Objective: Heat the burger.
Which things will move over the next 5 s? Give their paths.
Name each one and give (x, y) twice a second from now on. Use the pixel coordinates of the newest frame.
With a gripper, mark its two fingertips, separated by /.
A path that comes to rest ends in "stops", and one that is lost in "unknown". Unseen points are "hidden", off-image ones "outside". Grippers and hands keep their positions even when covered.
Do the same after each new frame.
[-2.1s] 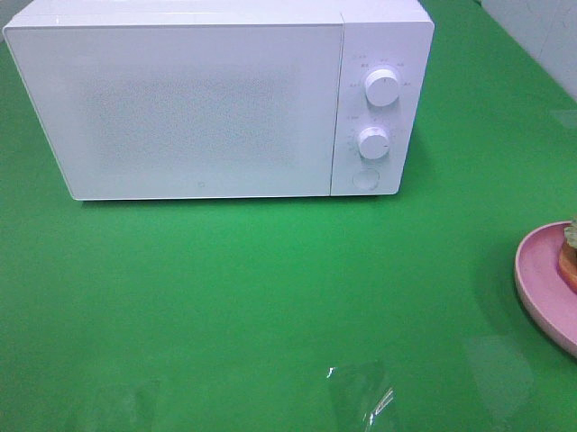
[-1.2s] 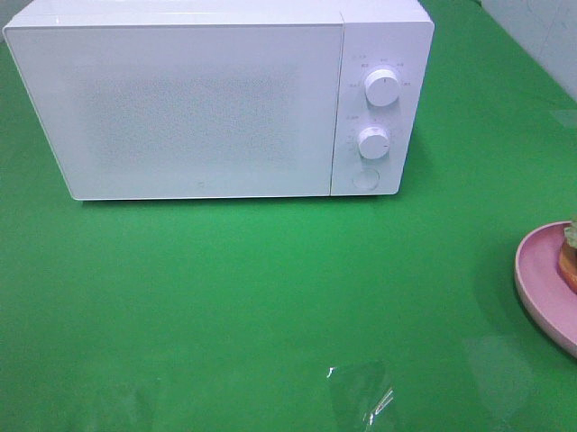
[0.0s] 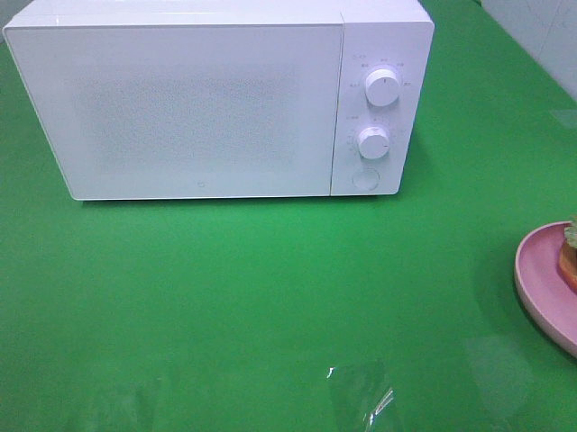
black robot gripper: outside outside (538, 151)/(532, 119) (483, 173)/(481, 130) (399, 219)/(408, 168) (375, 247)/(390, 197) (396, 183)/(405, 171) (392, 201)/(396, 193) (386, 233)/(390, 225) (384, 227)/(388, 219) (382, 204)/(385, 196)

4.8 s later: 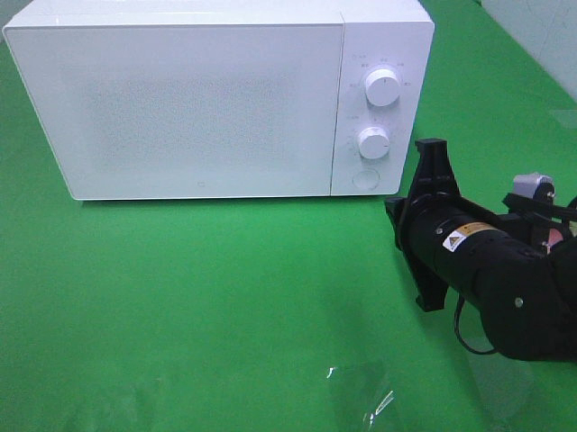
white microwave door: (185, 112) (185, 112) (185, 112) (185, 112) (185, 112) (185, 112) (178, 129) (163, 150) (111, 187) (91, 202) (88, 203)
black robot gripper: (387, 208)/(390, 200) (374, 199)/(377, 191) (362, 190)/(364, 183) (363, 178)/(366, 171) (368, 185)/(371, 177) (359, 181)/(362, 174) (357, 181)/(361, 174) (356, 181)/(360, 174) (355, 181)/(359, 174) (357, 179)/(361, 172) (368, 201)/(372, 194)

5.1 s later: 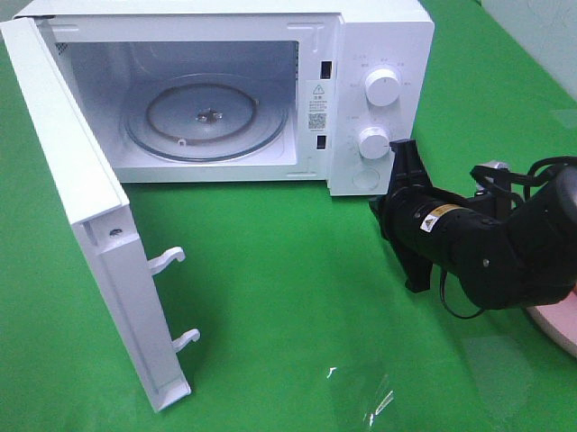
black robot gripper: (371, 207)/(374, 200) (372, 209)/(378, 202) (376, 230)/(383, 221) (408, 295)/(433, 285) (453, 308)/(480, 290) (524, 295)/(552, 281) (500, 301)/(561, 268) (492, 310)/(561, 275) (478, 327)/(556, 293) (476, 333)/(548, 304) (503, 325)/(536, 306)

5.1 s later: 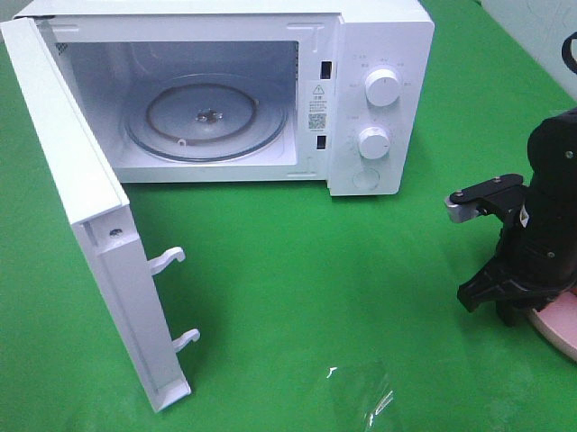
pink plate: (575, 294) (575, 287) (575, 280) (575, 274) (575, 269) (575, 265) (571, 259) (555, 250) (497, 233) (434, 221) (384, 208)
burger with lettuce: hidden hidden hidden hidden hidden hidden (566, 213) (539, 201) (485, 185) (404, 178) (345, 172)
black robot gripper: (510, 322)/(534, 306) (519, 317)/(539, 302) (527, 312)/(543, 299) (536, 307)/(548, 295) (536, 310)/(547, 298) (537, 313)/(545, 300) (534, 314)/(540, 300) (525, 311)/(530, 295) (496, 303)/(499, 284) (463, 286)/(465, 267) (433, 272)/(434, 253)

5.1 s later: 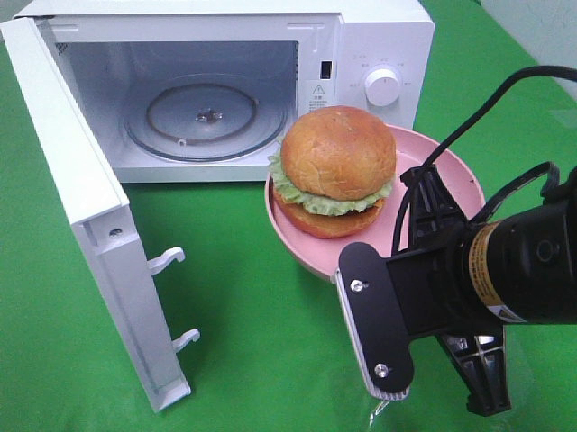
pink plate: (374, 205) (345, 207) (337, 210) (331, 206) (312, 197) (282, 187) (251, 177) (237, 170) (228, 165) (218, 158) (209, 149)
burger with lettuce: (333, 171) (303, 175) (297, 179) (291, 179) (272, 173) (243, 165) (213, 157) (200, 153) (191, 149) (182, 143) (174, 134)
black robot gripper: (427, 269)/(427, 250) (411, 262)/(411, 243) (414, 258)/(414, 240) (412, 250)/(411, 232) (390, 239)/(389, 222) (354, 228)/(354, 211) (319, 216)/(319, 200) (300, 206)/(300, 192) (286, 198)/(286, 184) (270, 190)/(270, 176) (253, 184)/(253, 169)

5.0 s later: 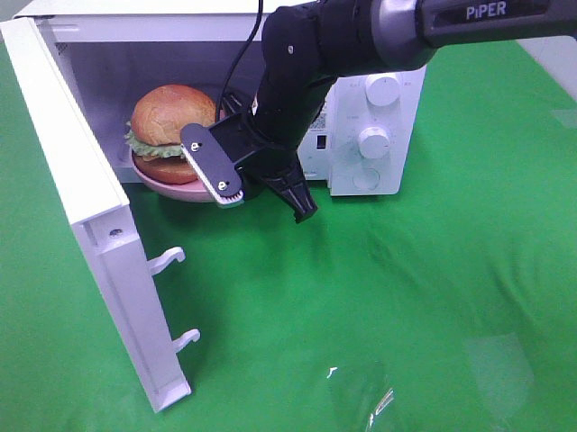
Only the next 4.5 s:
pink plate: (209, 149) (205, 131) (206, 124) stops
burger with lettuce: (174, 134) (170, 114) (172, 107) (174, 104) stops
black robot gripper: (253, 184)/(253, 169) (243, 167)/(243, 153) (238, 163)/(238, 149) (236, 161)/(236, 148) (232, 159)/(232, 146) (232, 166)/(232, 140) (240, 168)/(241, 134) (260, 185)/(263, 147) (287, 206)/(292, 168) (323, 223)/(337, 184)

